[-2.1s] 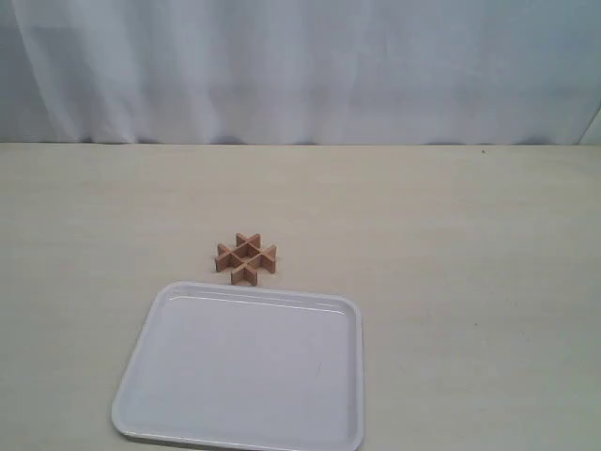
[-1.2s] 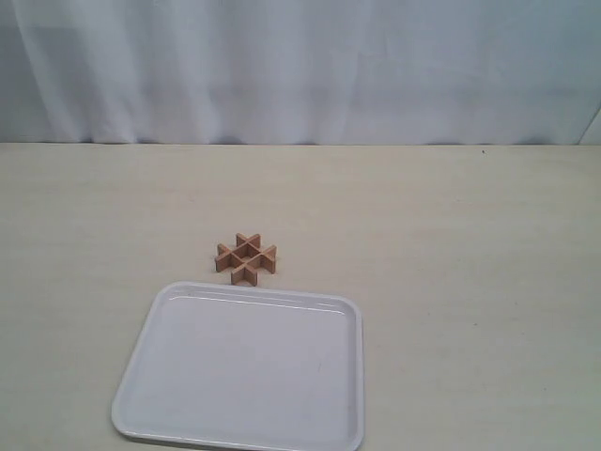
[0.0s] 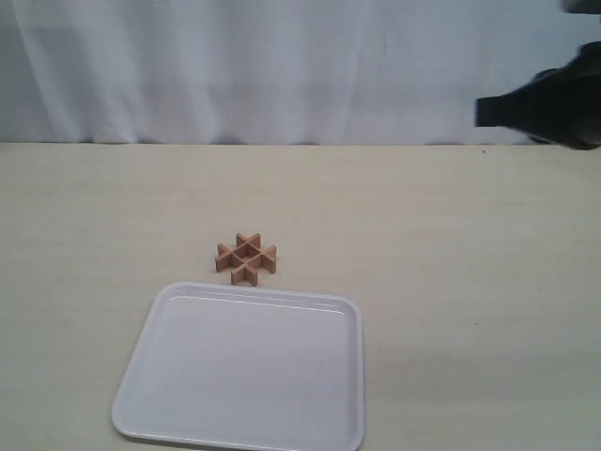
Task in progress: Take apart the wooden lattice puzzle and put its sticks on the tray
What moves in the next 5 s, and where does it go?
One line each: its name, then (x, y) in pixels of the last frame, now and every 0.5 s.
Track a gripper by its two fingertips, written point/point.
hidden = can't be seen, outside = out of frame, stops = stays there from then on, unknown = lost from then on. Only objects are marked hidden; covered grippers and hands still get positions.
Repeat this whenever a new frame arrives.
robot's right gripper: (503, 109)/(507, 109) (285, 221)/(288, 219) (260, 257)/(277, 247) (276, 242)/(297, 232) (269, 241)/(291, 234) (266, 239)/(290, 237) (299, 226)/(303, 205) (282, 239)/(281, 218) (283, 250)/(279, 229) (284, 255)/(279, 233) (285, 262)/(279, 241)

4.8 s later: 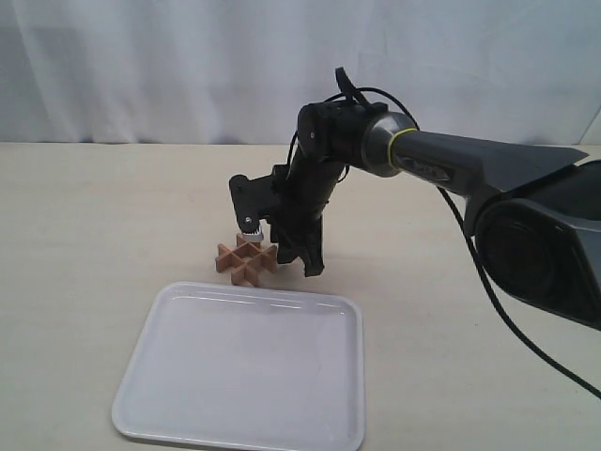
notched wooden stick: (254, 265) (254, 265) (249, 267) (244, 265) (244, 258) (242, 250) (217, 231) (180, 315) (193, 326) stops
robot's right gripper: (285, 261)/(279, 240) (286, 263)/(279, 242) (276, 261)/(268, 240) (270, 264)/(265, 250) (273, 258)/(271, 254) (272, 245)/(270, 240) (250, 233)/(249, 228) (212, 310)/(211, 306) (223, 324)/(222, 319) (227, 336)/(220, 301) (239, 287)/(231, 251)

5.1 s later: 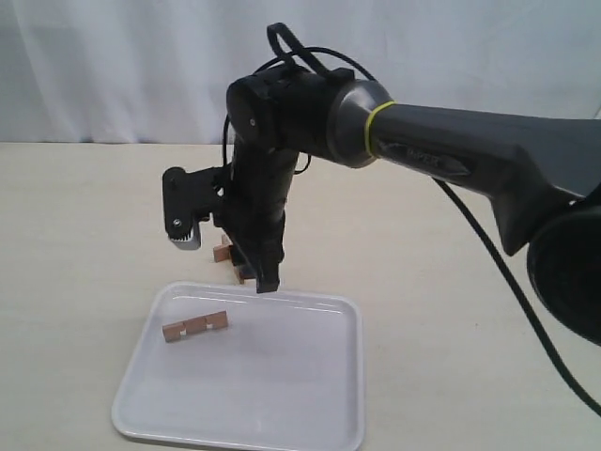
notched wooden stick: (239, 248) (239, 248) (239, 248) (238, 247) (239, 241) (244, 247) (243, 242) (246, 251) (246, 252) (247, 239) (249, 223)
robot's right gripper: (246, 280)/(240, 244) (265, 227)/(266, 195) (270, 253)/(263, 224) (267, 243)/(264, 237) (269, 240)/(267, 236) (274, 247)/(273, 243) (275, 240)/(273, 236) (278, 251)/(275, 238) (277, 248)/(275, 243) (275, 234)/(274, 229) (275, 218)/(274, 213)

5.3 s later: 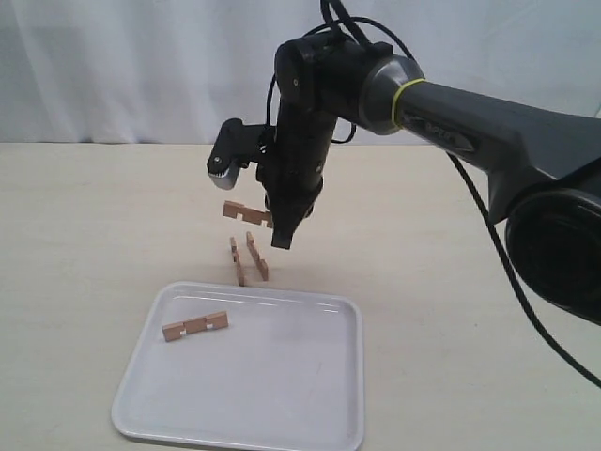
notched wooden stick: (250, 214) (270, 286) (233, 357) (207, 394) (200, 373) (199, 377) (198, 385) stops
robot's right gripper: (284, 229)/(285, 225) (330, 304)/(332, 299) (259, 397)/(260, 388) (234, 416)/(235, 408) (232, 382)/(234, 375) (228, 398)/(237, 365) (215, 365)/(232, 315) (227, 286)/(260, 254) (262, 231)/(298, 213) (250, 254)/(284, 240) (265, 272)/(282, 264)

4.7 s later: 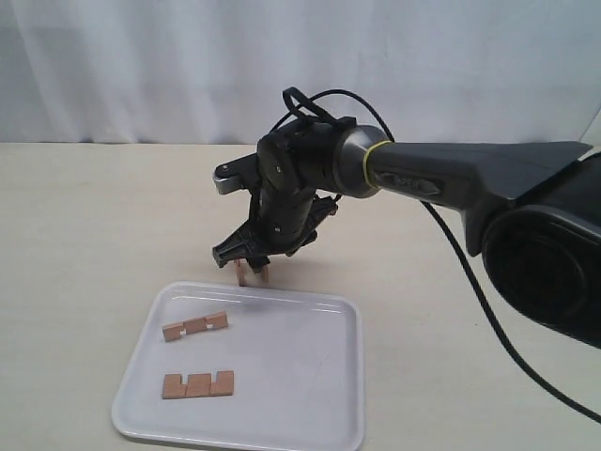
notched wooden stick: (257, 256) (264, 251) (274, 251) (231, 319) (219, 340) (216, 347) (225, 345) stops
robot's right gripper: (255, 267)/(288, 252) (274, 266)/(279, 263) (291, 290)/(295, 286) (238, 356)/(242, 350) (249, 372)/(252, 365) (238, 363)/(241, 357) (246, 359)/(248, 353) (237, 377)/(255, 338) (209, 343)/(237, 303) (196, 263)/(236, 247) (201, 275)/(246, 253)

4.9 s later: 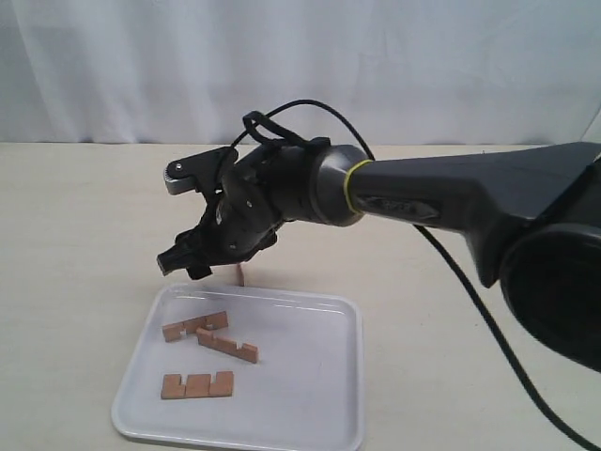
notched wooden stick: (237, 261) (234, 265) (233, 263) (233, 261) (234, 261) (236, 248) (256, 223) (254, 292) (255, 333) stops
robot's right gripper: (193, 267)/(241, 247) (223, 266)/(233, 262) (221, 231)/(224, 229) (215, 261)/(255, 242) (224, 265)/(259, 250) (230, 259)/(249, 250) (248, 229)/(268, 217) (260, 316)/(280, 302) (233, 334)/(269, 303) (250, 293)/(281, 268) (429, 307)/(433, 305)

